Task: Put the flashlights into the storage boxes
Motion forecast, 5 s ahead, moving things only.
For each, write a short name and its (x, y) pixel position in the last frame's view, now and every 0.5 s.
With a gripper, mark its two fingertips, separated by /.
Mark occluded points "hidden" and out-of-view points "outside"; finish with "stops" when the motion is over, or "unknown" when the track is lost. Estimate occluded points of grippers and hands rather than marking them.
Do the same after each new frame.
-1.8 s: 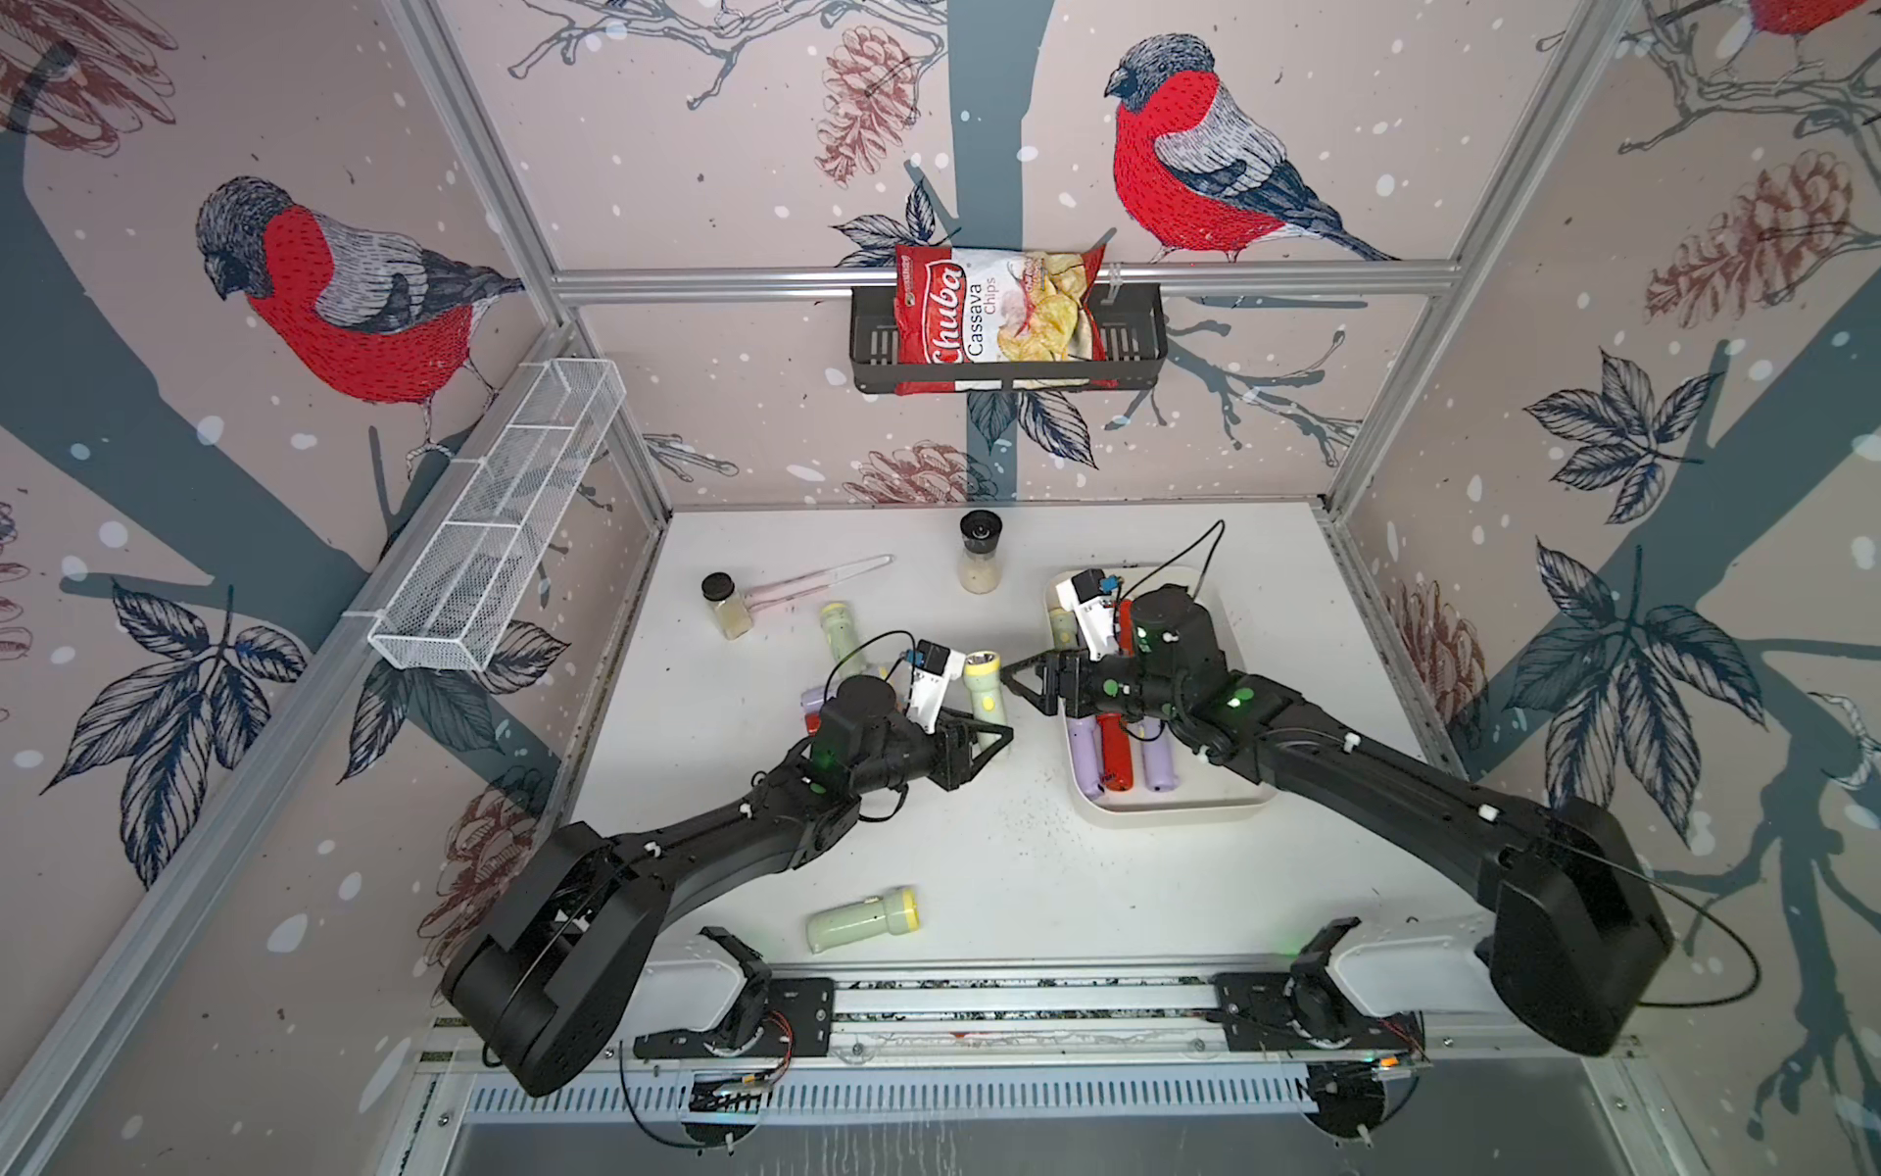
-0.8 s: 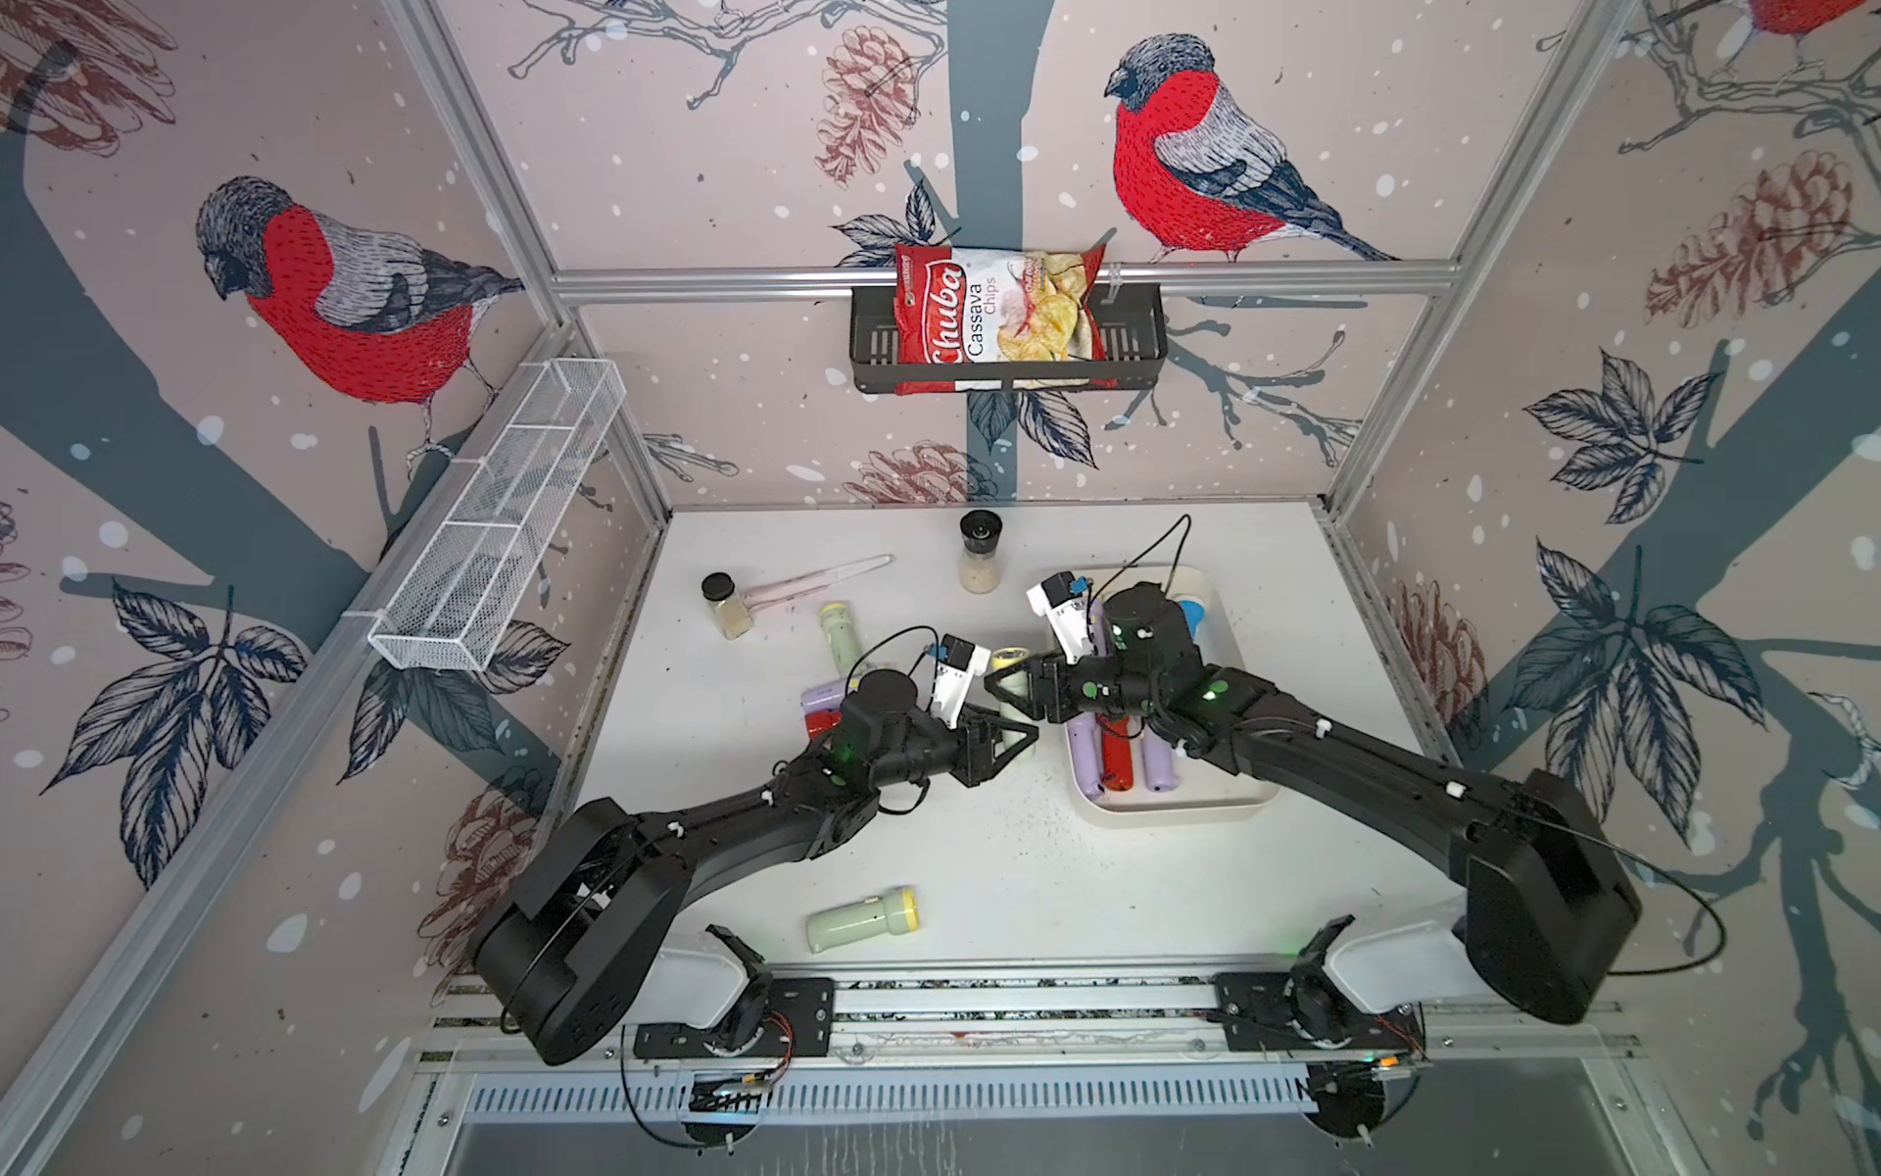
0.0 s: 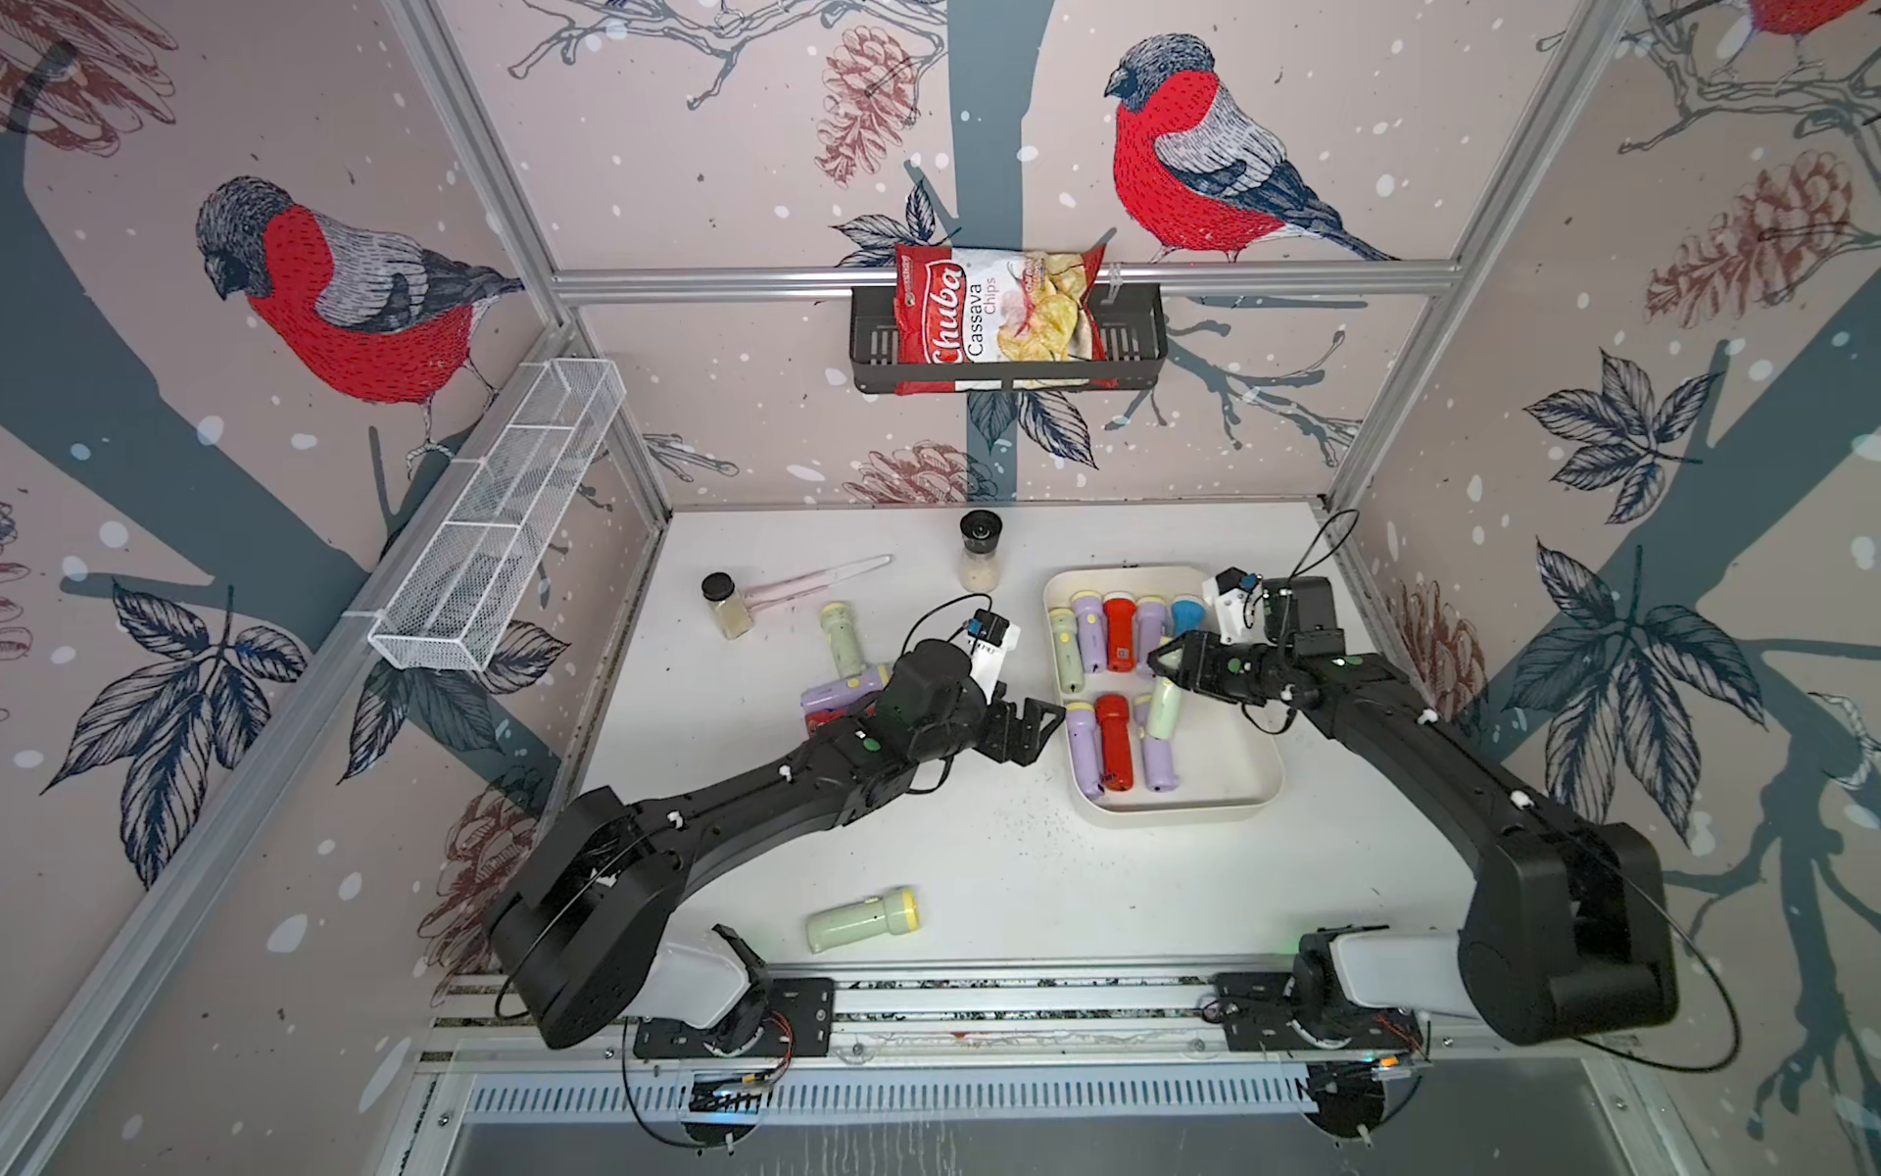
pale green flashlight: (1164, 703) (1196, 726) (1191, 736) stops
robot's left gripper: (1010, 689)/(1064, 713) (1023, 687)/(1080, 714) (1021, 683)/(1078, 711) (1015, 679)/(1073, 707) (1001, 681)/(1060, 708) (954, 685)/(1011, 699) (940, 690)/(986, 731) (929, 759)/(951, 818) (920, 841)/(922, 906) (892, 866)/(893, 935) (894, 875)/(897, 935)
robot's right gripper: (1149, 659)/(1173, 667) (1177, 688)/(1206, 695) (1169, 701)/(1199, 708) (1156, 704)/(1197, 714) (1150, 681)/(1195, 689) (1091, 661)/(1134, 655) (1086, 654)/(1128, 647) (1104, 656)/(1147, 651) stops

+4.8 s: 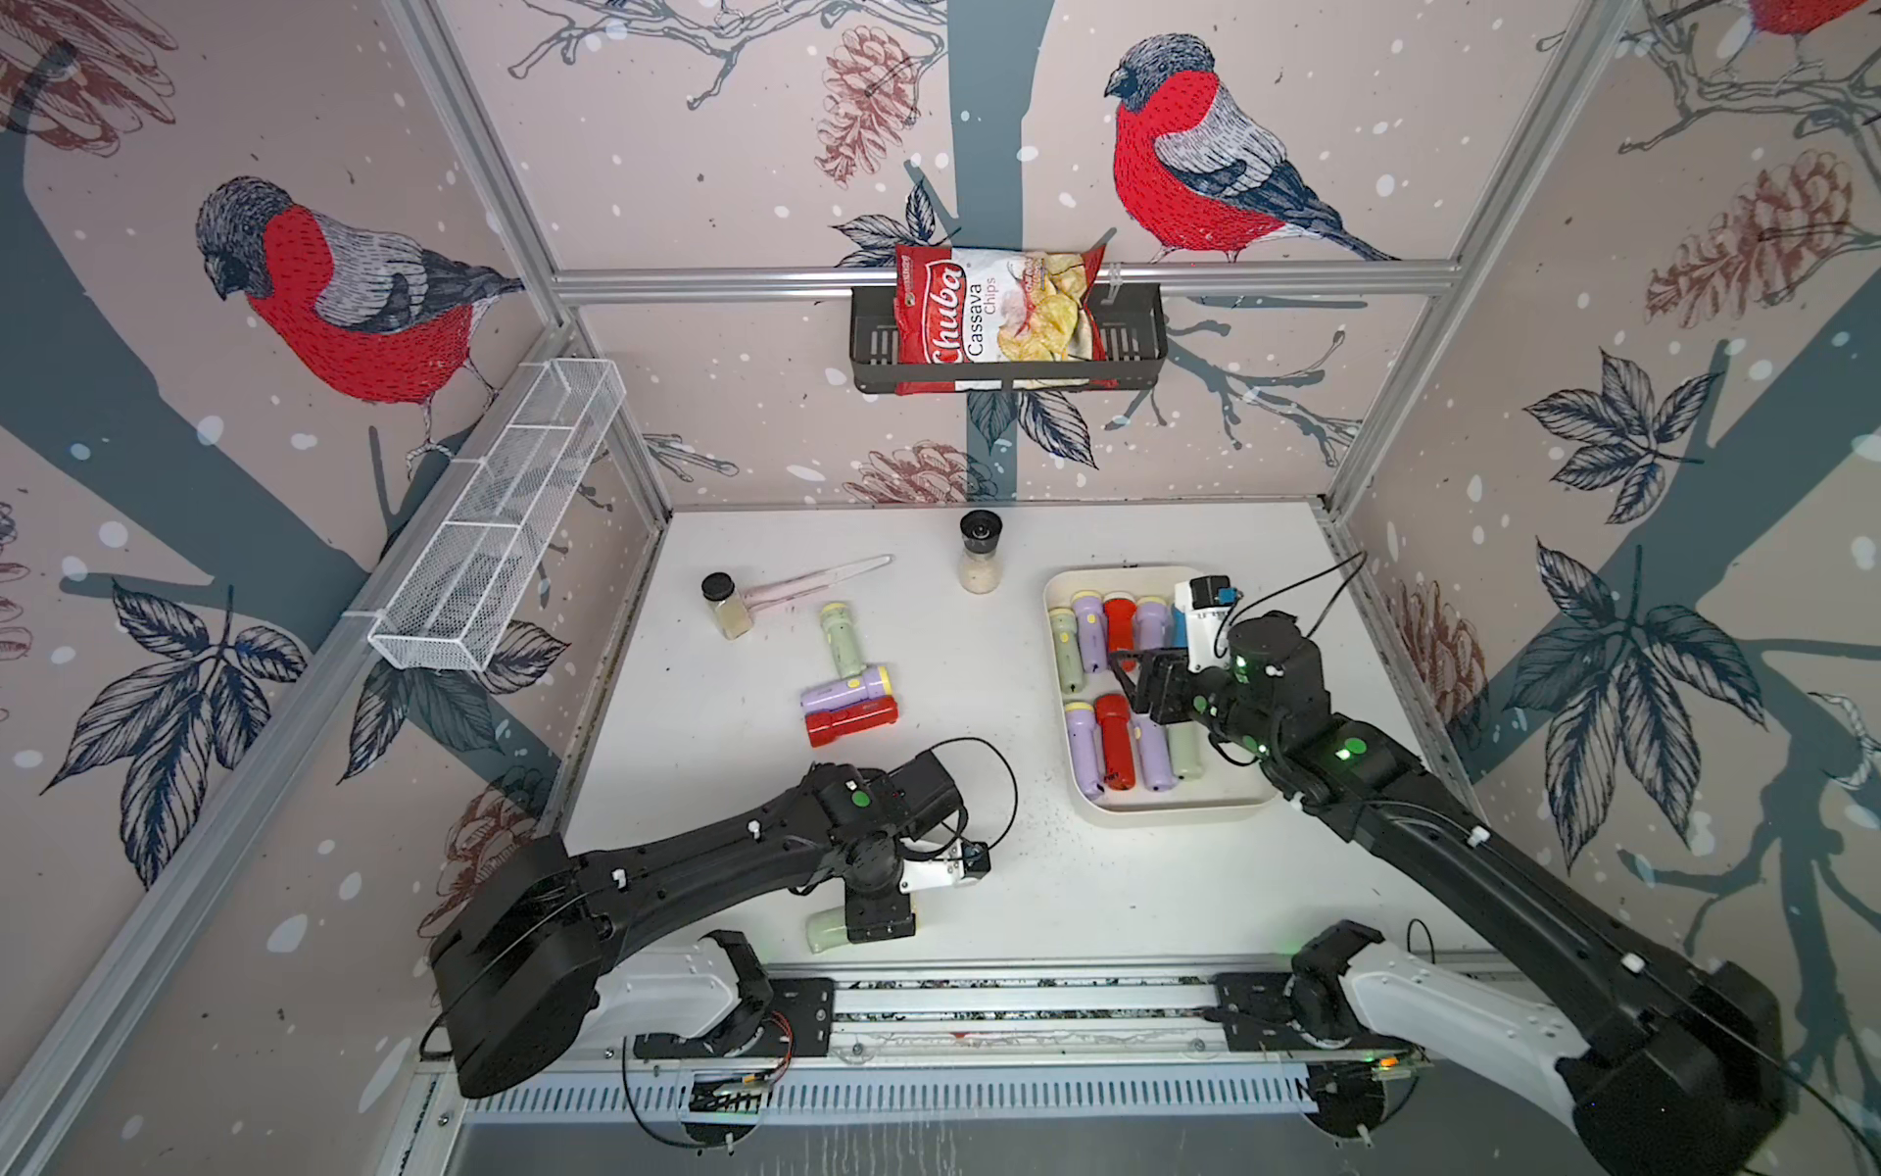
pale green flashlight: (864, 917) (864, 917) (873, 910) (893, 891) (933, 847) (988, 790) (1036, 737) (1057, 730) (1061, 729) (1061, 726) (1119, 700)
robot's left gripper: (890, 869)/(893, 932) (892, 887)/(894, 941) (895, 891)/(897, 931) (917, 867)/(923, 907) (952, 812)/(965, 849) (1003, 751)/(1029, 775) (1016, 700)/(1046, 703) (1036, 701)/(1062, 697) (1042, 701)/(1066, 695) (1045, 697)/(1069, 691) (1019, 683)/(1065, 677)
robot's right gripper: (1112, 656)/(1154, 653) (1119, 655)/(1161, 651) (1131, 657)/(1175, 652) (1138, 655)/(1182, 651) (1138, 656)/(1182, 651) (1122, 660)/(1163, 654) (1090, 716)/(1123, 708) (1056, 735)/(1087, 726) (1047, 738)/(1074, 729) (1044, 741)/(1060, 733) (1097, 704)/(1115, 702)

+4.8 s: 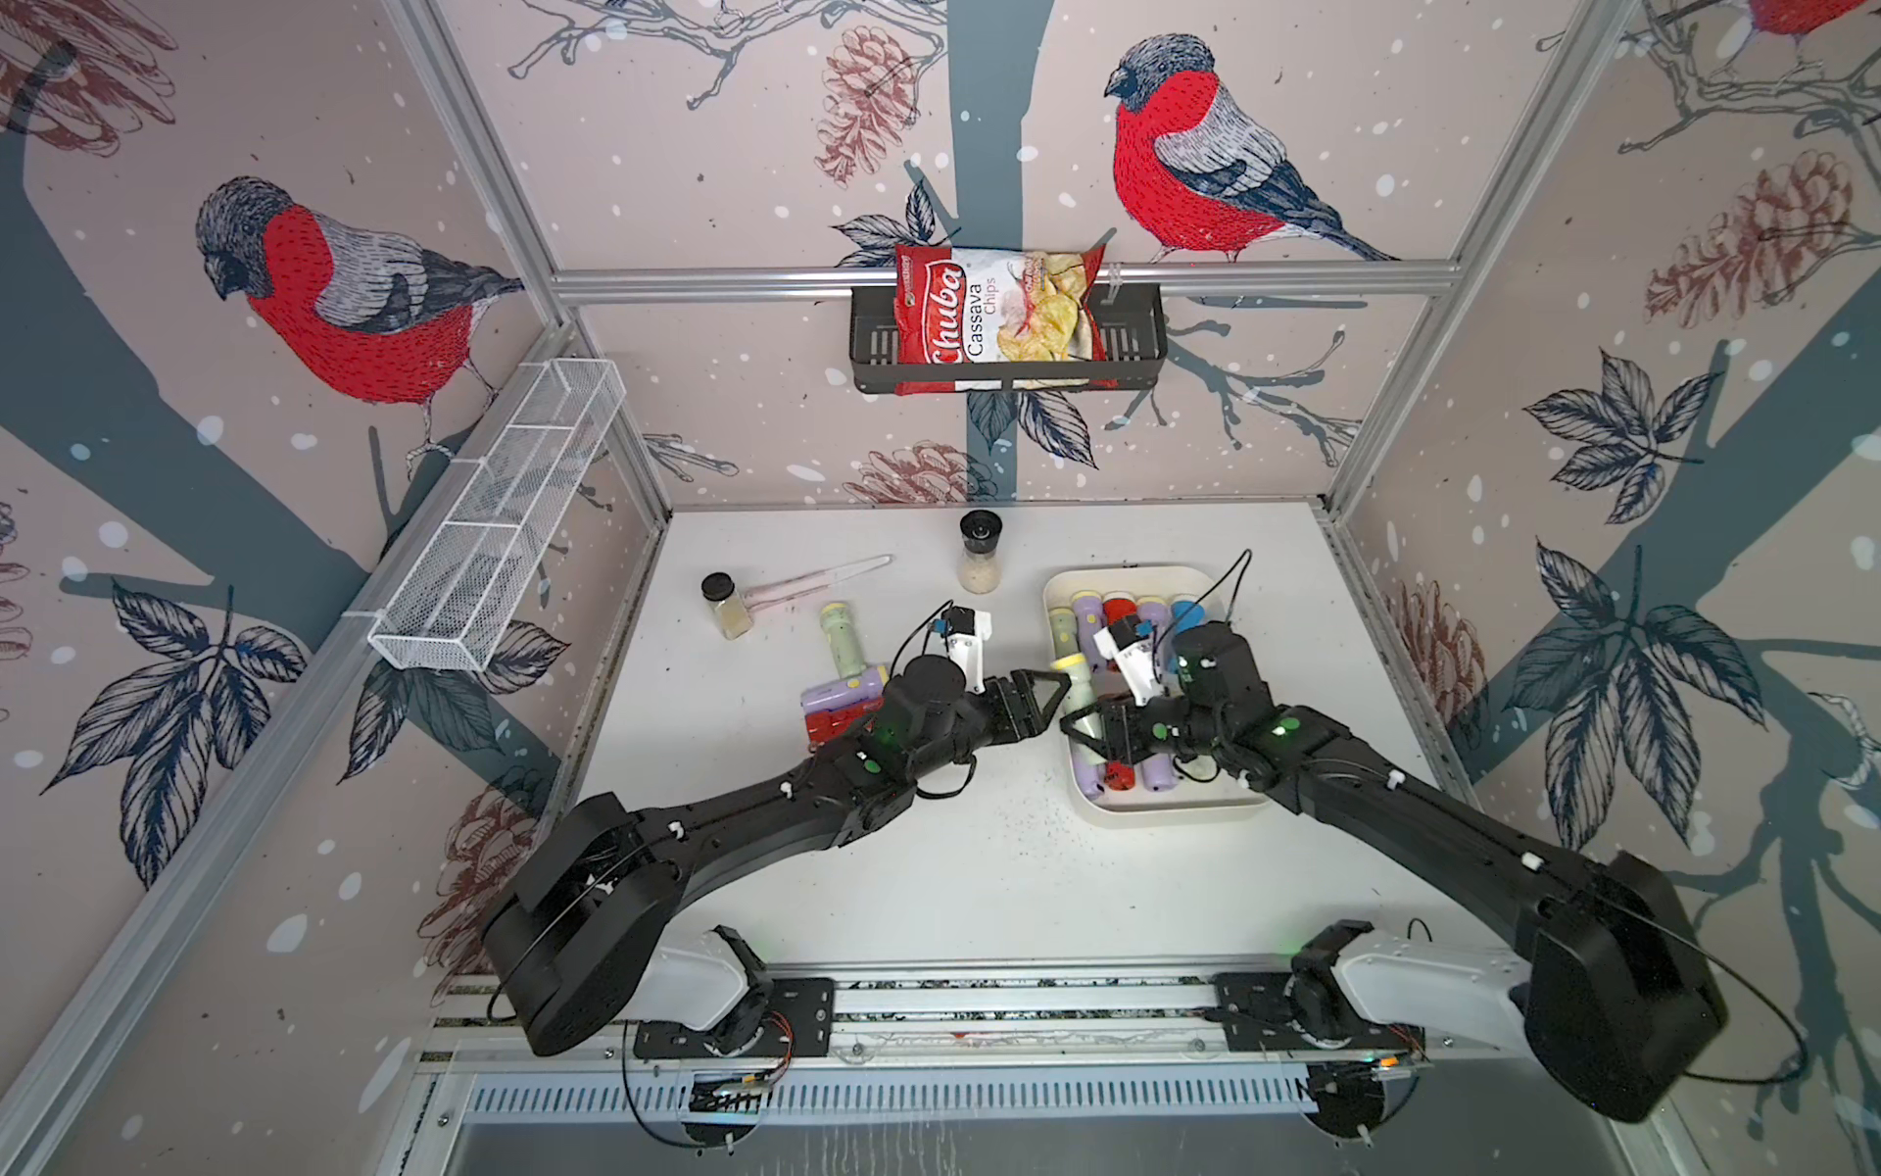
pale green flashlight: (1085, 709) (1170, 688) (1186, 709) (1195, 722) (1206, 726) stops
robot's left gripper: (1032, 688)/(1068, 681) (1004, 688)/(1059, 683) (1001, 697)/(1058, 692) (997, 697)/(1055, 692) (995, 695)/(1053, 690) (988, 694)/(1047, 689) (904, 673)/(963, 661) (838, 668)/(894, 665) (844, 681)/(892, 690) (851, 688)/(892, 703) (848, 704)/(885, 722)
robot's right gripper: (1062, 725)/(1078, 719) (1145, 701)/(1164, 705) (1173, 717)/(1196, 722) (1180, 729)/(1204, 734) (1184, 723)/(1225, 733) (1186, 714)/(1231, 724) (1126, 688)/(1169, 685) (1096, 683)/(1136, 672) stops

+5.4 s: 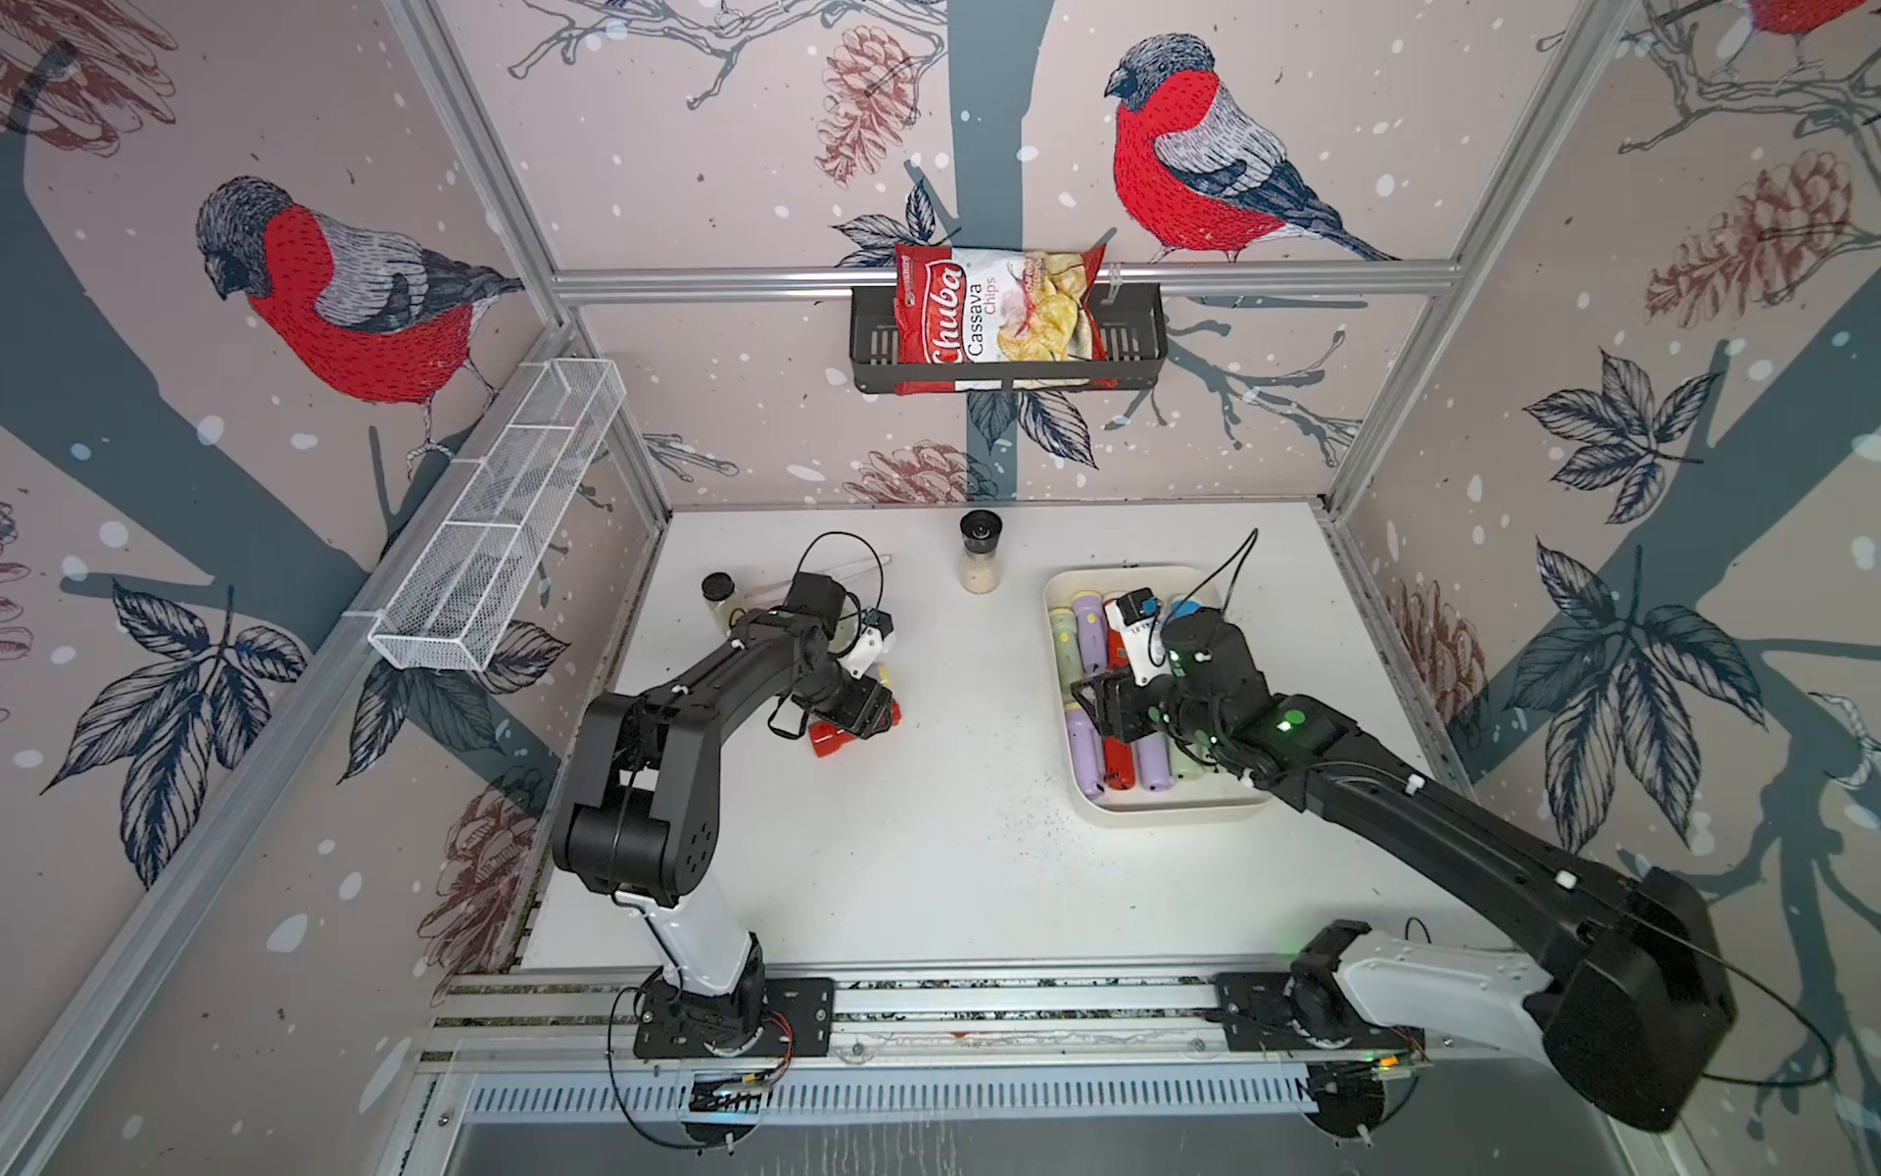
red flashlight: (855, 726) (873, 750) (912, 771) (950, 792) stops
robot's left gripper: (852, 710)/(889, 727) (875, 736)/(904, 756) (932, 766)/(954, 795) (966, 789)/(985, 824) (969, 777)/(993, 817) (949, 707)/(987, 740) (868, 678)/(924, 687) (818, 696)/(880, 686) (778, 714)/(838, 690) stops
robot's right gripper: (1073, 689)/(1113, 675) (1072, 688)/(1111, 673) (1075, 689)/(1115, 674) (1076, 689)/(1116, 674) (1077, 680)/(1117, 665) (1068, 659)/(1109, 637) (998, 686)/(1028, 646) (942, 718)/(959, 671) (919, 755)/(922, 706) (937, 792)/(933, 741) (954, 810)/(948, 760)

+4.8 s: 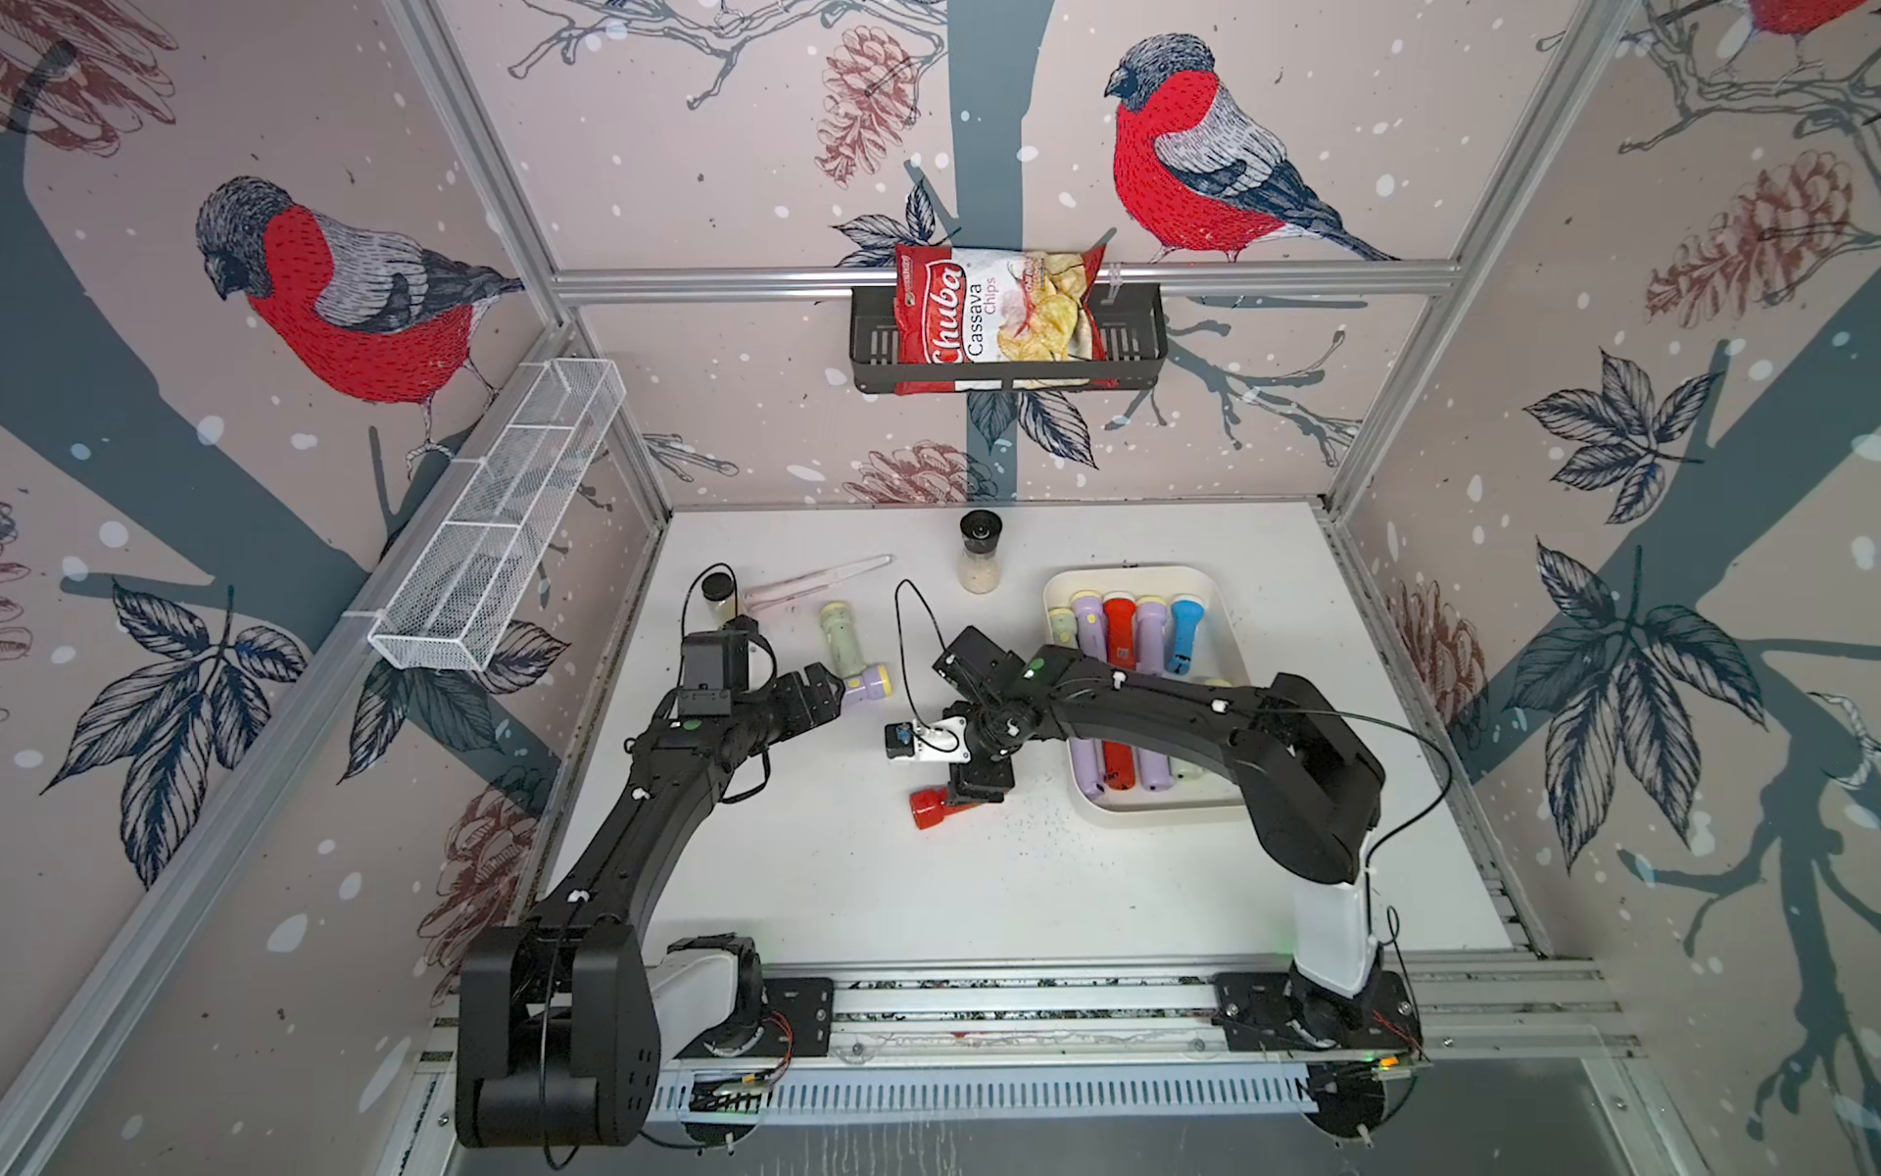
red flashlight: (958, 797) (959, 797) (963, 794) (987, 764) (1080, 707) (1121, 721) (1114, 748) stops
robot's left gripper: (785, 712)/(841, 687) (791, 716)/(846, 691) (799, 717)/(853, 693) (819, 713)/(873, 692) (903, 693)/(956, 679) (943, 687)/(996, 675) (943, 679)/(997, 668) (879, 652)/(937, 645) (813, 667)/(872, 670) (816, 668)/(867, 689) (826, 703)/(859, 718)
robot's right gripper: (950, 804)/(945, 753) (956, 818)/(950, 773) (964, 809)/(961, 784) (980, 781)/(984, 753) (1084, 696)/(1099, 685) (1112, 725)/(1129, 729) (1104, 719)/(1130, 725) (1092, 695)/(1119, 689) (1056, 705)/(1083, 688) stops

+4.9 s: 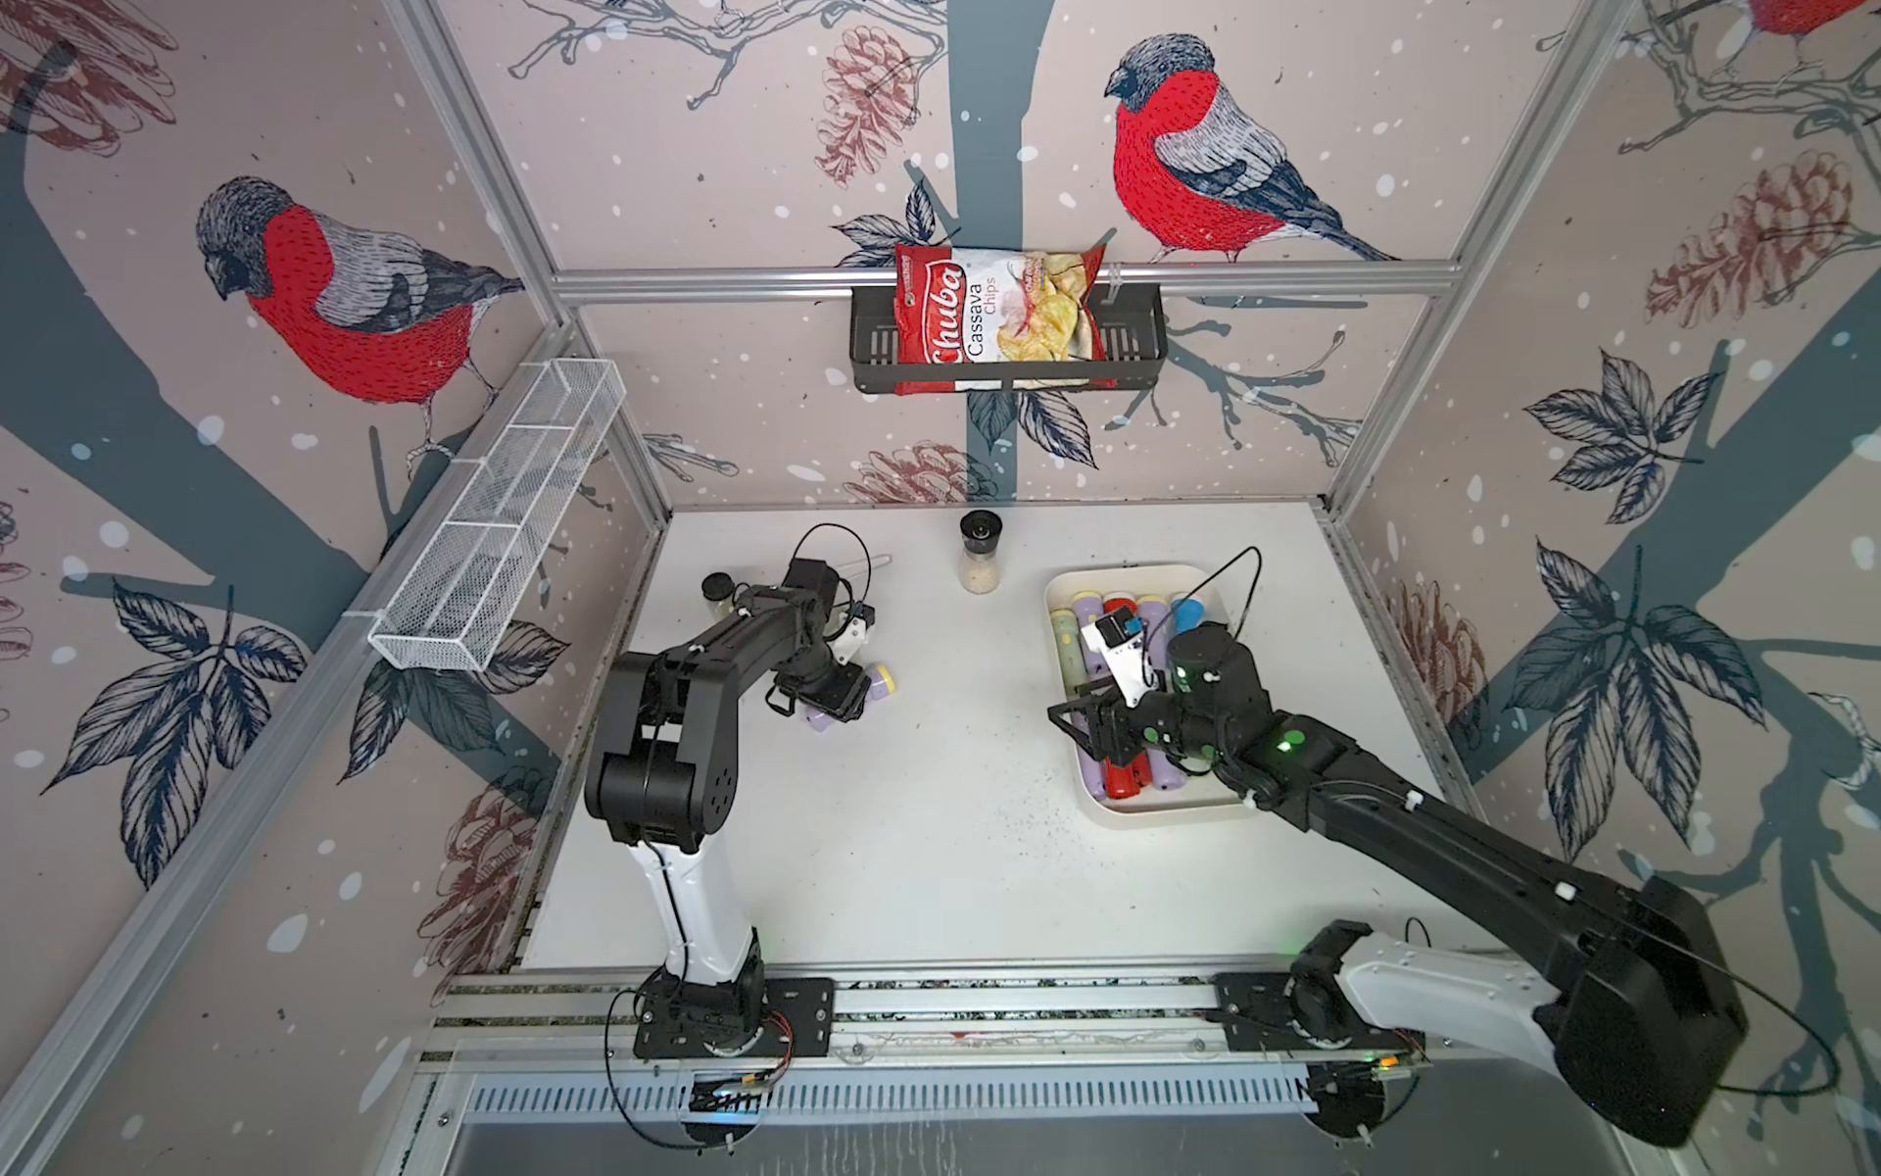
purple flashlight with yellow rim: (849, 694) (864, 697) (885, 688) (935, 659) (958, 647) (966, 658) (974, 670) (982, 679) (990, 682) stops
robot's left gripper: (825, 699)/(860, 715) (840, 717)/(862, 729) (868, 711)/(888, 722) (931, 681)/(949, 692) (960, 670)/(975, 685) (971, 667)/(983, 685) (981, 684)/(990, 708) (994, 697)/(1000, 723) stops
robot's right gripper: (1050, 713)/(1078, 693) (1055, 710)/(1083, 690) (1067, 695)/(1097, 675) (1087, 660)/(1121, 640) (1081, 674)/(1110, 646) (1064, 683)/(1088, 646) (1016, 698)/(1028, 646) (982, 711)/(986, 654) (975, 703)/(976, 669) (992, 702)/(994, 675) (1005, 697)/(1009, 673)

